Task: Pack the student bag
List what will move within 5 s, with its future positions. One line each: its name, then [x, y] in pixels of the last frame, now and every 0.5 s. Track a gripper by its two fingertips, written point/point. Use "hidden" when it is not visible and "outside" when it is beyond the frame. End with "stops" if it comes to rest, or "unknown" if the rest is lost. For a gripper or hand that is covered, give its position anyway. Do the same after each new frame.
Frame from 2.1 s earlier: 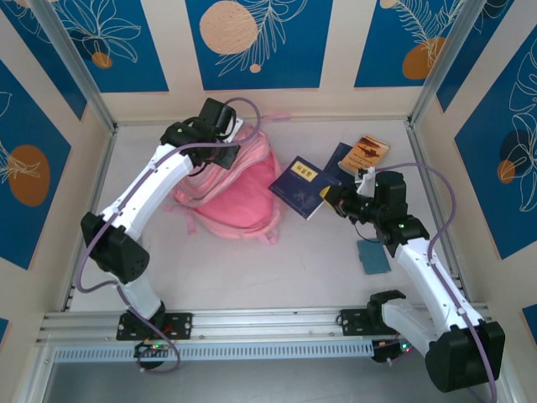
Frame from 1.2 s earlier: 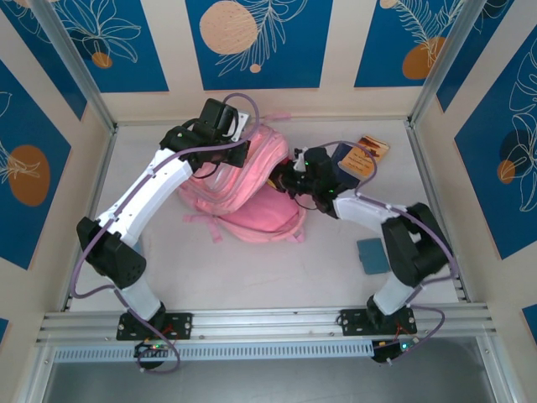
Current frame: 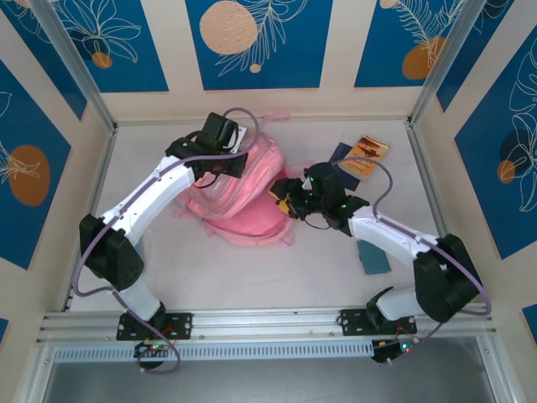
pink backpack: [235, 189] [226, 190] [217, 190] stops
robot's left gripper: [238, 163]/[238, 163] [207, 186]/[227, 190] [186, 189]/[218, 188] [189, 191]/[220, 189] [193, 193]/[224, 191] [195, 195]/[225, 193] [195, 195]/[225, 194] [195, 196]/[226, 194] stops
robot's right gripper: [270, 190]/[278, 201] [311, 178]/[329, 188] [319, 166]/[336, 173] [322, 171]/[336, 175] [327, 183]/[341, 185] [335, 192]/[349, 195] [329, 187]/[346, 190] [335, 189]/[342, 189] [333, 187]/[339, 189] [370, 159]/[388, 169] [363, 164]/[377, 172]

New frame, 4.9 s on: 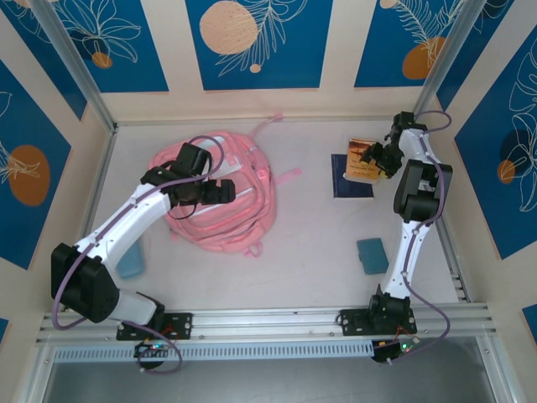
orange paperback book: [364, 160] [346, 175] [327, 190] [309, 202] [292, 200] [279, 198] [269, 186] [258, 163] [257, 165] [273, 171] [311, 185]
navy book with yellow label: [352, 175] [347, 176] [342, 177] stops
robot's left gripper: [199, 197]/[228, 194] [200, 198]/[230, 195] [201, 198]/[231, 195] [225, 204]/[250, 196] [262, 206]/[279, 192] [275, 197]/[280, 192] [263, 182]/[266, 179] [254, 157]/[256, 153] [251, 156]/[252, 151] [248, 169]/[253, 154] [221, 186]/[245, 178]
robot's right gripper: [364, 164]/[379, 173] [364, 167]/[367, 169] [355, 177]/[356, 178] [322, 212]/[322, 212] [300, 206]/[301, 207] [296, 205]/[296, 205] [291, 195]/[300, 212] [271, 178]/[273, 200] [262, 169]/[261, 186] [275, 180]/[275, 184] [314, 193]/[317, 197]

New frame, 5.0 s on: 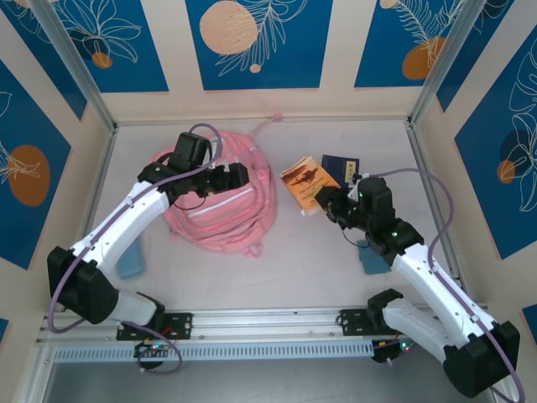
pink backpack: [213, 191] [213, 191] [213, 191] [213, 191] [219, 191] [232, 192] [240, 193] [241, 193] [236, 194] [228, 195] [220, 195]
orange paperback book: [311, 185] [328, 195] [324, 198] [323, 198] [322, 199] [301, 201] [272, 195] hidden hidden hidden hidden
robot's left gripper: [221, 186]/[245, 178] [213, 202]/[234, 212] [217, 210]/[233, 220] [219, 212]/[229, 221] [231, 198]/[231, 199] [236, 170]/[237, 170] [242, 163]/[242, 163] [242, 163]/[242, 163] [239, 161]/[239, 161] [229, 168]/[229, 168] [194, 182]/[223, 189]
robot's right gripper: [315, 194]/[318, 198] [331, 203]/[335, 207] [328, 205]/[331, 209] [328, 206]/[331, 210] [329, 206]/[332, 210] [313, 207]/[315, 210] [276, 206]/[279, 210] [250, 191]/[253, 195] [238, 185]/[247, 200] [271, 194]/[278, 202] [326, 187]/[347, 198]

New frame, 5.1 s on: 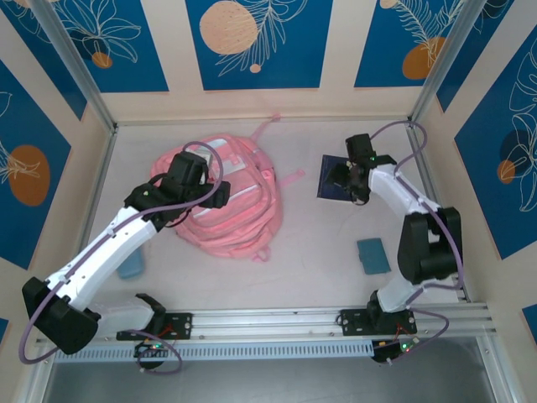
navy book with yellow label: [338, 178] [338, 178] [336, 178] [322, 186] [305, 209] [305, 233] [305, 235] [305, 235] [305, 235] [303, 236] [305, 230]
robot's left gripper: [190, 183]/[222, 188] [187, 190]/[220, 190] [187, 191]/[220, 190] [193, 191]/[225, 190] [209, 191]/[240, 189] [239, 200]/[266, 198] [279, 221]/[297, 220] [285, 228]/[295, 228] [285, 233]/[292, 233] stops
robot's right gripper: [333, 182]/[355, 192] [349, 178]/[366, 185] [347, 186]/[357, 189] [331, 193]/[338, 195] [316, 227]/[324, 228] [322, 246]/[332, 247] [325, 229]/[340, 235] [323, 235]/[333, 240] [320, 238]/[329, 242] [318, 238]/[324, 240] [321, 236]/[321, 236]

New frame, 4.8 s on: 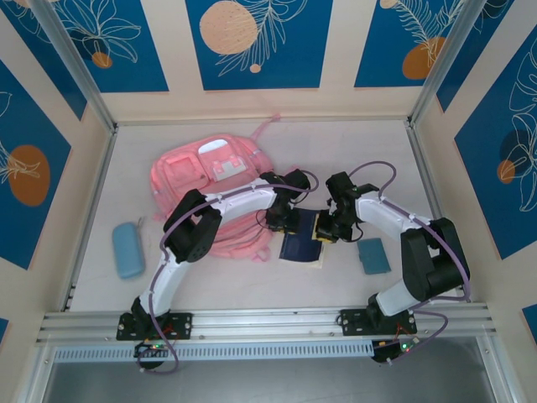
navy book with yellow label: [303, 236] [308, 222] [303, 207] [289, 195] [285, 193] [268, 176] [258, 157] [256, 150] [256, 152] [279, 156] [307, 170]
robot's left gripper: [285, 233]/[291, 234] [282, 213]/[298, 213] [248, 197]/[272, 192] [265, 198]/[281, 189] [275, 186]/[276, 185] [256, 169]/[257, 168] [244, 152]/[245, 150] [246, 148]/[246, 146] [245, 153]/[245, 152] [238, 171]/[247, 154] [223, 184]/[245, 174]
robot's right gripper: [320, 238]/[321, 239] [325, 223]/[326, 223] [318, 205]/[319, 205] [307, 195]/[307, 195] [307, 194]/[307, 196] [307, 185]/[314, 203] [272, 177]/[275, 200] [270, 162]/[268, 183] [271, 163]/[269, 173] [289, 168]/[289, 170] [323, 180]/[324, 182]

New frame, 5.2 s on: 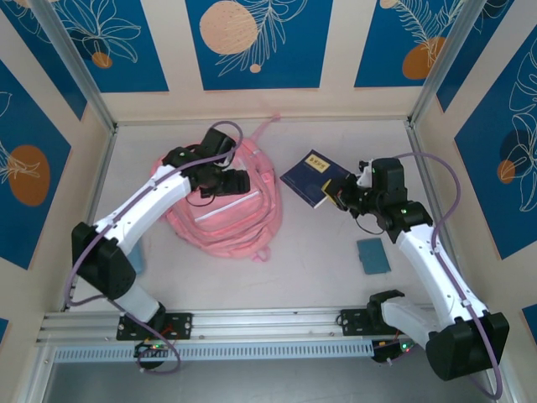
pink backpack: [218, 196] [218, 196] [222, 196] [230, 197] [237, 197] [242, 197] stops
navy book with yellow label: [316, 178] [319, 188] [318, 191] [316, 191] [313, 191] [292, 196] [276, 199] hidden hidden hidden hidden
robot's left gripper: [219, 191]/[244, 188] [224, 204]/[244, 216] [225, 210]/[239, 222] [234, 206]/[235, 207] [231, 165]/[231, 165] [245, 163]/[245, 163] [248, 162]/[248, 162] [248, 163]/[248, 163] [248, 164]/[248, 164] [251, 168]/[257, 170] [230, 188]/[253, 189]
robot's right gripper: [324, 188]/[325, 190] [328, 199]/[329, 201] [327, 201]/[328, 202] [329, 200]/[330, 202] [327, 202]/[329, 203] [297, 207]/[298, 209] [271, 204]/[272, 205] [246, 193]/[247, 195] [251, 197]/[259, 210] [302, 211]/[312, 226] [297, 211]/[312, 222]

